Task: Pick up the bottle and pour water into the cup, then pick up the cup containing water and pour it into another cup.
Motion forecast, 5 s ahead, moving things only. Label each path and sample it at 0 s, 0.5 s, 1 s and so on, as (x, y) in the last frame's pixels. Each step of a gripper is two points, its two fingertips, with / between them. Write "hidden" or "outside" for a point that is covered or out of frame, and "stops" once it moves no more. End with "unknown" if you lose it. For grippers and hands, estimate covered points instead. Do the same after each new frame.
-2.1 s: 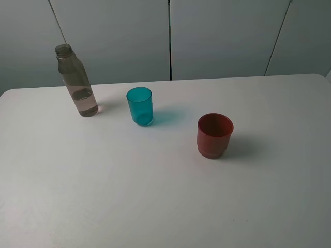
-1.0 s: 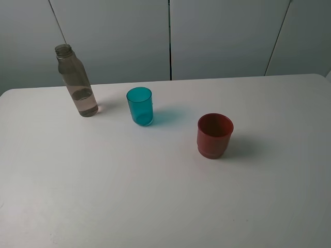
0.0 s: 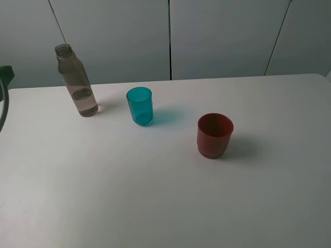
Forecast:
smoky transparent bottle: (77, 82) (77, 82) (77, 82) (77, 82) (77, 82) (78, 81) (79, 81) (81, 79) (89, 81) (105, 93) (103, 92)
black robot gripper: (12, 69)/(0, 73) (39, 75)/(2, 79) (69, 85)/(39, 85) (78, 78)/(51, 77) (94, 80)/(67, 77) (95, 79)/(70, 77) (96, 78)/(72, 76) (99, 79)/(75, 74) (104, 87)/(84, 72) (115, 102)/(101, 81) (113, 101)/(102, 79)

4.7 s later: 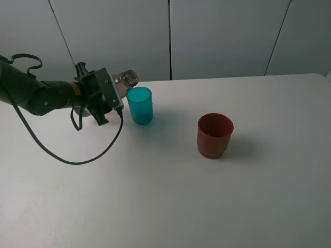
smoky transparent bottle: (105, 95) (102, 89) (100, 79) (98, 75) (97, 76) (98, 67) (98, 63) (97, 62) (97, 60) (96, 58) (96, 56)
black robot gripper: (116, 103)/(102, 82) (111, 99)/(101, 76) (108, 90)/(103, 66) (106, 88)/(106, 63) (104, 89)/(107, 65) (105, 80)/(107, 56) (104, 77)/(108, 53) (103, 76)/(108, 52) (102, 74)/(109, 51) (101, 72)/(109, 49) (100, 70)/(110, 47)

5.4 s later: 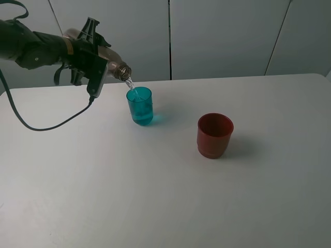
smoky transparent bottle: (96, 54) (96, 52) (96, 51) (97, 49) (97, 48) (98, 48) (105, 52) (112, 58) (101, 70) (90, 81) (80, 91)
black robot gripper: (100, 69)/(111, 45) (99, 67)/(112, 45) (99, 66)/(113, 44) (99, 64)/(114, 42) (99, 64)/(115, 41) (101, 63)/(114, 40) (114, 64)/(111, 44) (128, 66)/(106, 51) (118, 75)/(97, 62) (108, 84)/(89, 74) (98, 90)/(80, 82)

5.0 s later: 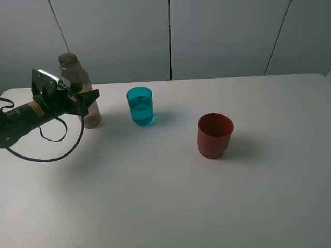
black robot gripper: (99, 92)/(81, 84) (94, 70)/(72, 60) (89, 47)/(64, 36) (83, 25)/(55, 12) (139, 41)/(112, 27) (147, 84)/(123, 73) (149, 110)/(126, 98) (150, 114)/(128, 102) (152, 114)/(130, 102) (155, 116)/(131, 104) (160, 112)/(134, 100)

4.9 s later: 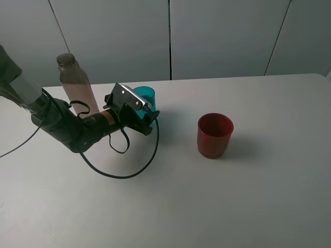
teal transparent cup: (143, 104) (143, 104) (145, 103) (148, 101) (161, 96) (175, 98) (188, 95) (199, 86) (199, 90) stops
black robot gripper: (159, 112)/(134, 100) (161, 111)/(135, 101) (162, 111)/(137, 99) (163, 110)/(139, 97) (174, 110)/(154, 88) (185, 117)/(169, 86) (195, 115)/(182, 80) (204, 107)/(193, 68) (200, 109)/(198, 73) (199, 110)/(200, 75) (199, 110)/(203, 74)

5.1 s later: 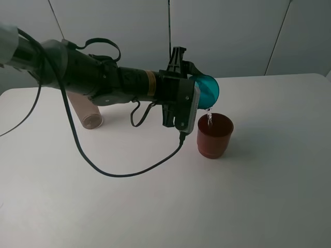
teal transparent cup: (201, 90) (204, 86) (206, 88) (207, 90) (209, 88) (210, 85) (210, 86) (209, 88) (210, 89) stops
black robot gripper: (199, 110)/(204, 74) (201, 107)/(208, 70) (201, 107)/(210, 71) (201, 109)/(213, 73) (202, 107)/(215, 71) (202, 103)/(216, 67) (199, 103)/(217, 68) (197, 102)/(218, 69) (195, 101)/(219, 70) (195, 99)/(221, 72) (194, 98)/(223, 73)

